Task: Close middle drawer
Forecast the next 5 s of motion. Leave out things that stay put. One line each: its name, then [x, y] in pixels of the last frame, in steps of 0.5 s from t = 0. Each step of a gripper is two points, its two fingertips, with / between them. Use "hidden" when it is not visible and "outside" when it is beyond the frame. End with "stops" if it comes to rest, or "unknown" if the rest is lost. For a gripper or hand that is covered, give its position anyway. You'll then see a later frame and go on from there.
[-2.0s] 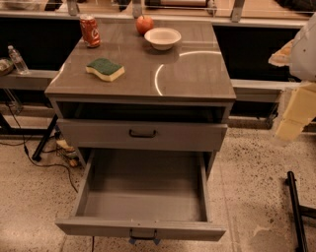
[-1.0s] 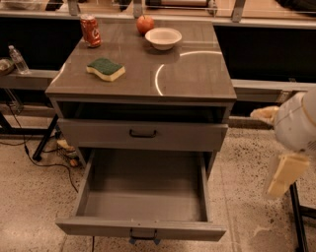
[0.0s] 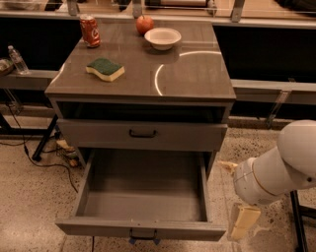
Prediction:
gray drawer with black handle: [143, 197] [143, 197] [143, 197] [143, 197] [143, 197] [143, 196] [143, 195] [144, 189] [145, 183] stops
robot gripper: [219, 163]/[234, 239] [195, 177]/[206, 248] [178, 183]/[187, 247] [171, 184]/[177, 245] [169, 188]/[172, 247] [166, 195]/[167, 243] [159, 205]/[158, 231] [148, 199]/[147, 213] [136, 188]/[136, 192] [143, 189]/[143, 195] [153, 198]/[153, 203]

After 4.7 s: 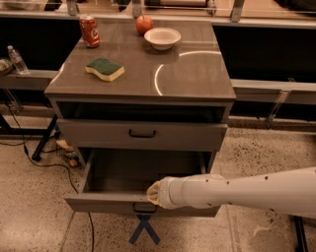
gray drawer with black handle: [145, 183] [145, 183] [145, 183] [145, 182] [145, 180] [145, 175] [146, 171] [146, 169] [146, 168] [147, 166] [147, 163]
robot gripper: [147, 192]/[148, 197] [155, 200]/[155, 206] [163, 205]/[163, 210] [168, 207]/[169, 212] [169, 206]/[169, 211] [166, 198]/[166, 203] [160, 190]/[160, 195] [155, 183]/[155, 188] [155, 180]/[155, 185] [155, 176]/[155, 181] [155, 171]/[155, 175]

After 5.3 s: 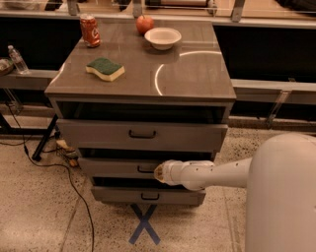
robot gripper: [154, 171]/[155, 175] [154, 171]/[154, 175] [154, 171]/[154, 175] [153, 171]/[154, 175] [153, 171]/[154, 175] [153, 166]/[156, 180] [157, 168]/[159, 179] [166, 171]/[167, 176] [177, 170]/[178, 175] [183, 170]/[184, 175] [183, 170]/[184, 175]

